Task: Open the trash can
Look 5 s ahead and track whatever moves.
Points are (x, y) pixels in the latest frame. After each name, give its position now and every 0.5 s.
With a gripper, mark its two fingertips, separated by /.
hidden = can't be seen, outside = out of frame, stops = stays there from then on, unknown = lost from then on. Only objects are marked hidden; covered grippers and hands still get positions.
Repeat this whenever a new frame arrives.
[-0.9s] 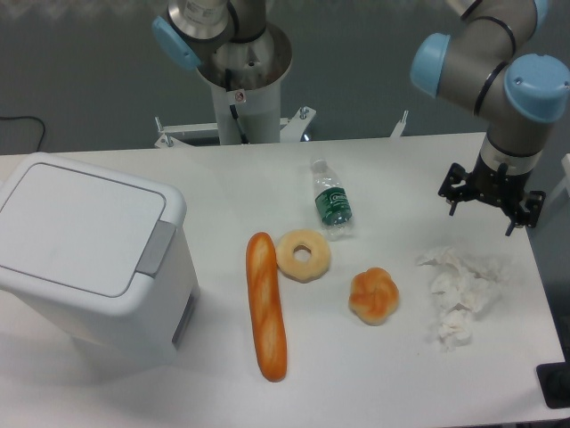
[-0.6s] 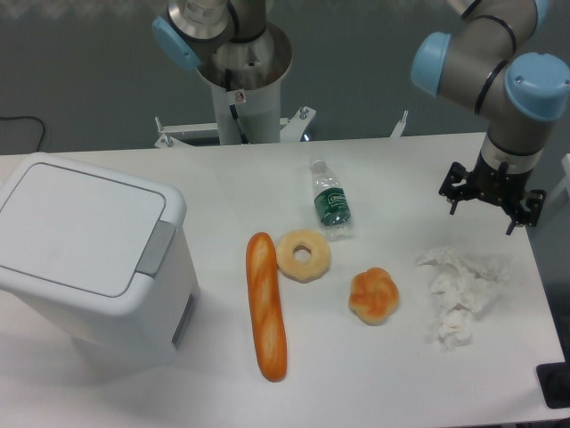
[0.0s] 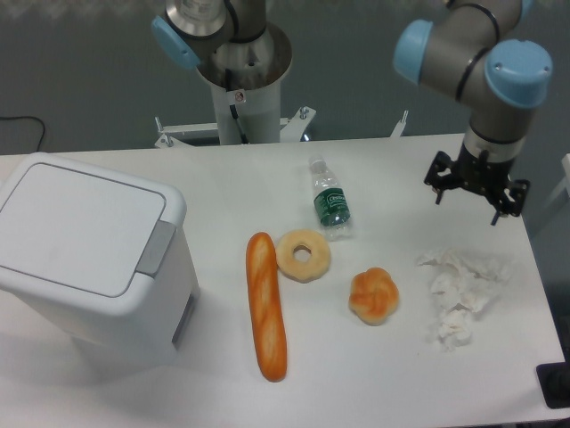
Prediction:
white trash can lid: (77, 229) (77, 229) (77, 229) (77, 229) (77, 229) (77, 229) (77, 229) (77, 229) (77, 229) (19, 170) (17, 180)
gripper: (493, 221)/(442, 201) (453, 198)/(403, 181) (373, 202)/(359, 200) (307, 215)/(305, 215) (259, 212)/(258, 212) (228, 222)/(228, 222) (183, 251)/(183, 251) (159, 256)/(159, 256) (159, 255)/(159, 255) (159, 256)/(159, 256) (167, 253)/(154, 251)

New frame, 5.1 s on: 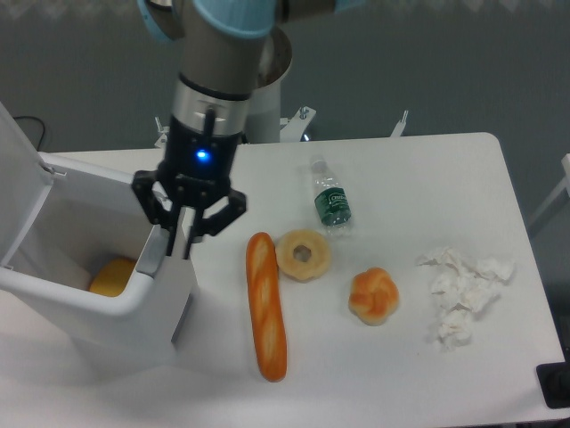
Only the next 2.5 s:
gripper: (180, 254)/(154, 249) (311, 258)/(265, 254) (402, 269)/(344, 268) (448, 263)/(394, 261) (480, 253)/(430, 233) (488, 249)/(440, 226)

